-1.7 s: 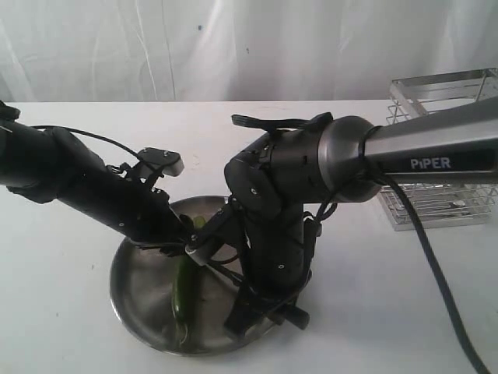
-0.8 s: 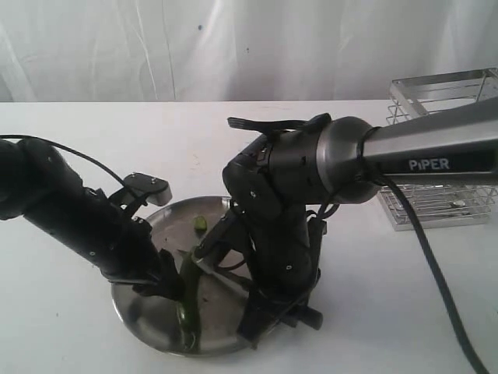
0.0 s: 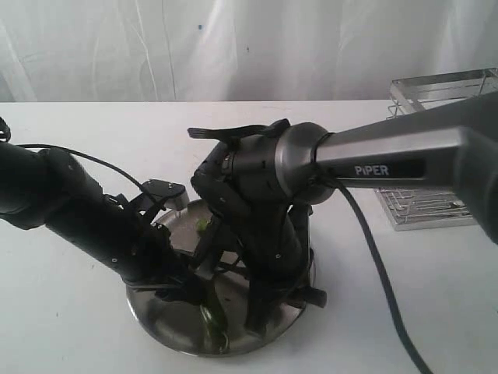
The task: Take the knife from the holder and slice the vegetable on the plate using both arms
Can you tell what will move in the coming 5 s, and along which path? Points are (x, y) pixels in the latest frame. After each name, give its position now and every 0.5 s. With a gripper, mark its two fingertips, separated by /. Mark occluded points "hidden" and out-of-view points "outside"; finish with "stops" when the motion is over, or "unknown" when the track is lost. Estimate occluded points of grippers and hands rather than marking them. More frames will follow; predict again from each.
black knife: (249, 274) (258, 276) (267, 277) (274, 276) (279, 274) (279, 264) (274, 244) (255, 232) (235, 236) (224, 250) (224, 254)
cucumber end piece: (203, 226) (203, 226) (204, 227) (203, 227) (202, 227) (202, 227) (200, 228) (197, 232) stops
cucumber slice: hidden hidden (209, 254) (209, 254) (209, 253) (209, 248) (209, 236) (210, 231) (210, 231) hidden (211, 230)
robot's left gripper: (170, 285)/(201, 293) (170, 285)/(201, 293) (170, 285)/(201, 293) (170, 285)/(201, 293) (170, 285)/(201, 293) (171, 287)/(202, 295) (172, 291)/(202, 299) (165, 267)/(195, 280) (153, 254)/(184, 267) (151, 251)/(183, 264) (133, 240)/(167, 254)
robot's right gripper: (298, 307)/(302, 293) (335, 314)/(338, 298) (338, 308)/(341, 293) (316, 303)/(318, 288) (325, 298)/(328, 283) (341, 294)/(343, 278) (327, 269)/(329, 255) (295, 291)/(303, 280) (244, 293)/(255, 288) (235, 286)/(255, 277) (240, 191)/(241, 191)

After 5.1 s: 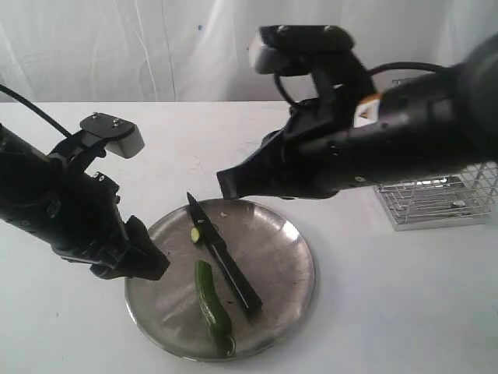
robot's left gripper: (132, 245)/(166, 259) (133, 246)/(166, 260) (133, 246)/(166, 260) (133, 246)/(166, 260) (133, 246)/(166, 260) (133, 245)/(167, 259) (133, 244)/(167, 257) (126, 223)/(161, 238) (12, 131)/(59, 144) outside/(8, 301) outside/(12, 311)
robot's right gripper: (245, 180)/(245, 180) (292, 134)/(292, 134) (331, 114)/(331, 114) (468, 221)/(468, 221) outside outside outside outside stops

